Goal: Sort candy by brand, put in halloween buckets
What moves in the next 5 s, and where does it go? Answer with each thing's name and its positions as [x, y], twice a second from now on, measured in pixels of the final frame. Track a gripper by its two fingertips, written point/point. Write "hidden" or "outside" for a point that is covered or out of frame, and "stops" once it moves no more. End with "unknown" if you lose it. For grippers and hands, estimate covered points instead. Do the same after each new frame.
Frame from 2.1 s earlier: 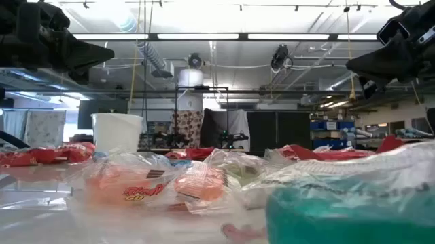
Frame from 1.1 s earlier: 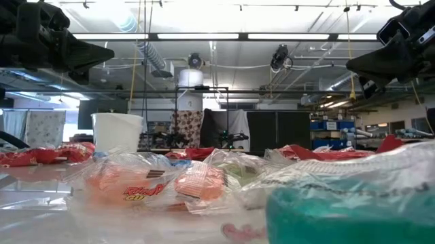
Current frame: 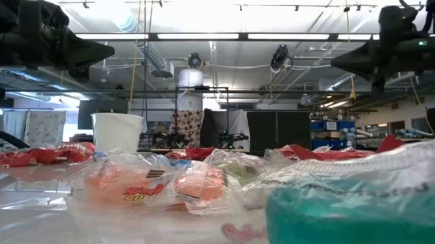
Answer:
red candy packet: [75, 152] [75, 152] [75, 152] [79, 147] [82, 143] [112, 108] [117, 103] hidden hidden hidden hidden
robot's left gripper: [115, 52]/[114, 51] [121, 67]/[122, 64] [107, 103]/[107, 98] [76, 146]/[77, 146] [74, 155]/[75, 155] [121, 102]/[121, 102] [121, 92]/[121, 92] [120, 104]/[127, 106] [172, 121]/[178, 120] [173, 149]/[179, 150] [174, 151]/[175, 151]
robot's right gripper: [330, 62]/[330, 64] [304, 63]/[305, 67] [280, 83]/[284, 87] [271, 83]/[273, 86] [270, 77]/[272, 78] [268, 81]/[270, 82] [267, 82]/[267, 85] [267, 86]/[268, 87] stops

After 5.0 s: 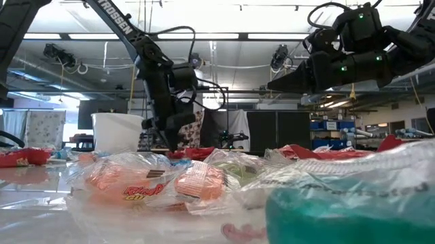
red candy packet: [177, 155] [167, 114] [134, 103] hidden hidden hidden hidden hidden hidden hidden hidden
red candy packet: [200, 153] [200, 153] [200, 153] [200, 153] [200, 153] [200, 153] [199, 153] [194, 154] [195, 143] [197, 135] [191, 155]
robot's left gripper: [174, 151]/[175, 151] [159, 112]/[159, 112] [127, 102]/[128, 102] [121, 107]/[128, 108] [179, 91]/[184, 87] [209, 119]/[214, 116] [214, 149]/[220, 148] [207, 157]/[211, 156] [201, 152]/[202, 152] [209, 127]/[210, 126] [193, 145]/[197, 147]

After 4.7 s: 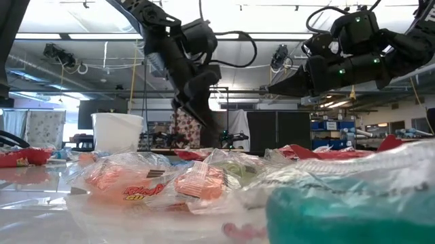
white plastic bucket: [118, 135] [118, 135] [118, 135] [118, 135] [118, 135] [118, 135] [129, 134] [143, 133] [141, 133] [135, 135] [135, 135]
red candy packet: [191, 155] [191, 155] [184, 139] [174, 118] [139, 105] hidden hidden hidden hidden hidden hidden
robot's left gripper: [207, 127]/[210, 127] [187, 156]/[190, 159] [185, 153]/[186, 153] [174, 113]/[174, 113] [134, 103]/[134, 103] [119, 116]/[123, 118] [145, 113]/[150, 115] [165, 107]/[170, 108] [161, 127]/[165, 129] [171, 127]/[176, 127] [221, 132]/[223, 131]

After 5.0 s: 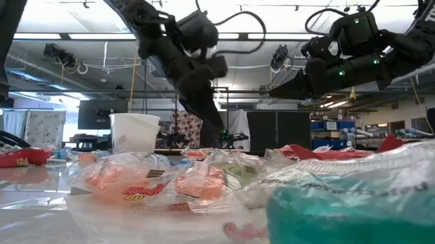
red candy packet: [203, 152] [201, 148] [198, 144] [171, 117] [149, 105] hidden hidden hidden hidden hidden hidden
red candy packet: [26, 157] [26, 157] [26, 157] [26, 157] [26, 157] [26, 157] [26, 157] [26, 157] [26, 157] [40, 152] [57, 145]
robot's left gripper: [221, 132]/[223, 131] [216, 163]/[218, 164] [197, 143]/[197, 144] [173, 114]/[173, 114] [150, 102]/[150, 102] [134, 111]/[137, 112] [136, 91]/[138, 92] [121, 73]/[122, 72] [51, 113]/[51, 113] [29, 148]/[27, 152] [35, 158]/[35, 159]

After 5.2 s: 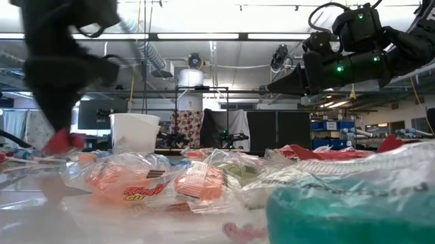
red candy packet: [64, 142] [91, 128] [118, 113] [145, 99] [144, 102] [139, 104] [143, 104] hidden hidden hidden hidden
robot's left gripper: [71, 141]/[71, 141] [144, 102]/[144, 102] [142, 98]/[143, 98] [142, 98]/[147, 98] [137, 101]/[142, 102] [127, 101]/[136, 105] [130, 96]/[140, 103] [139, 99]/[149, 103] [136, 99]/[146, 102] [178, 87]/[186, 85] [178, 106]/[185, 105]
robot's right gripper: [268, 88]/[269, 90] [268, 90]/[270, 92] [268, 91]/[270, 93] [269, 93]/[272, 95] [276, 111]/[279, 113] [275, 109]/[277, 111] [274, 107]/[277, 109] [274, 107]/[277, 109] [274, 106]/[276, 108] [290, 128]/[295, 127] [282, 138]/[288, 138]

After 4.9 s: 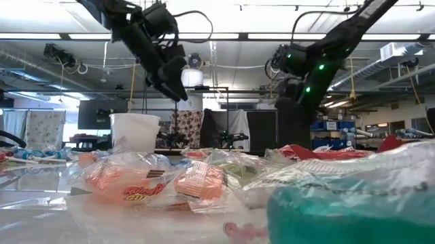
white plastic bucket: [135, 135] [135, 135] [135, 135] [135, 135] [135, 135] [135, 135] [135, 135] [135, 135] [128, 134] [124, 134] [124, 134]
red candy packet: [290, 152] [291, 153] [288, 152] [246, 102] [236, 98] [226, 94] [187, 100] [153, 108] [150, 100] [148, 95] hidden
robot's left gripper: [179, 102]/[186, 101] [176, 112]/[184, 111] [185, 106]/[192, 103] [214, 92]/[218, 93] [228, 83]/[229, 88] [216, 91]/[217, 91] [172, 95]/[172, 95] [149, 106]/[149, 106] [138, 108]/[139, 108] [138, 87]/[138, 87] [124, 96]/[125, 96]
robot's right gripper: [286, 138]/[292, 137] [284, 152]/[289, 150] [281, 146]/[281, 146] [246, 94]/[246, 94] [237, 80]/[237, 80] [241, 91]/[242, 93] [273, 128]/[277, 128] [286, 150]/[290, 149] [297, 159]/[301, 158] [298, 160]/[298, 160] [291, 138]/[293, 138]

